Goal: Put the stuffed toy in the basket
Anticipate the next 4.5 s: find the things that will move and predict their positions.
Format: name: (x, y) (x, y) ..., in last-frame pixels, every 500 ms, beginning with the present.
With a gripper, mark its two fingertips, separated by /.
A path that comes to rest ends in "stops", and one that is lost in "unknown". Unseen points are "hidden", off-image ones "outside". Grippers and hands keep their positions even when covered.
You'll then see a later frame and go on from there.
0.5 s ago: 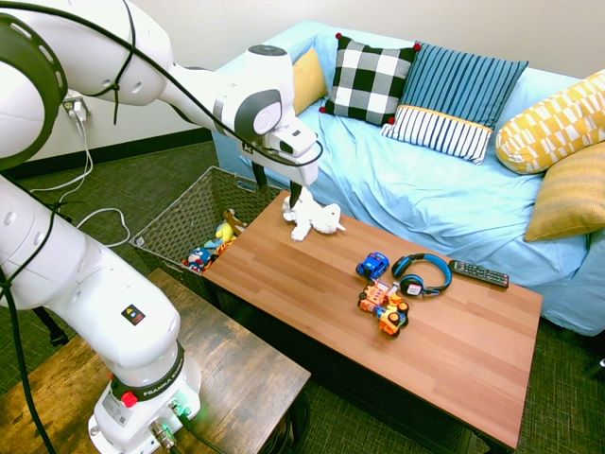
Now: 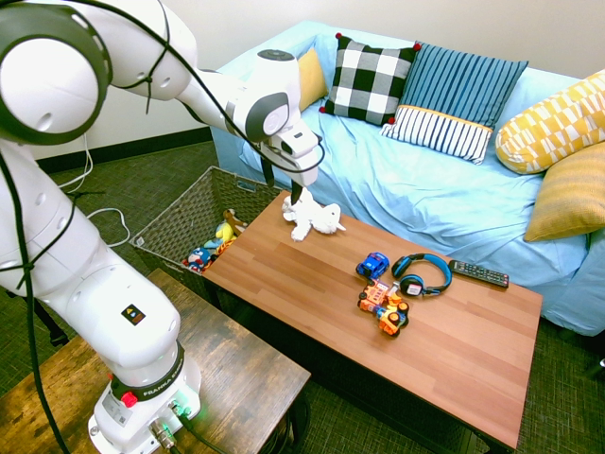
white stuffed unicorn: (311, 215) (311, 215) (311, 215) (311, 215) (312, 215) (312, 215) (311, 211) (284, 207) (249, 202) (216, 198)
gripper: (295, 203)/(273, 187) (309, 200)/(298, 182) (311, 202)/(306, 185) (320, 208)/(319, 192) (319, 223)/(319, 207) (316, 221)/(315, 207) (316, 218)/(314, 211) (291, 196)/(289, 192) (232, 181)/(229, 178) (218, 199)/(214, 196)

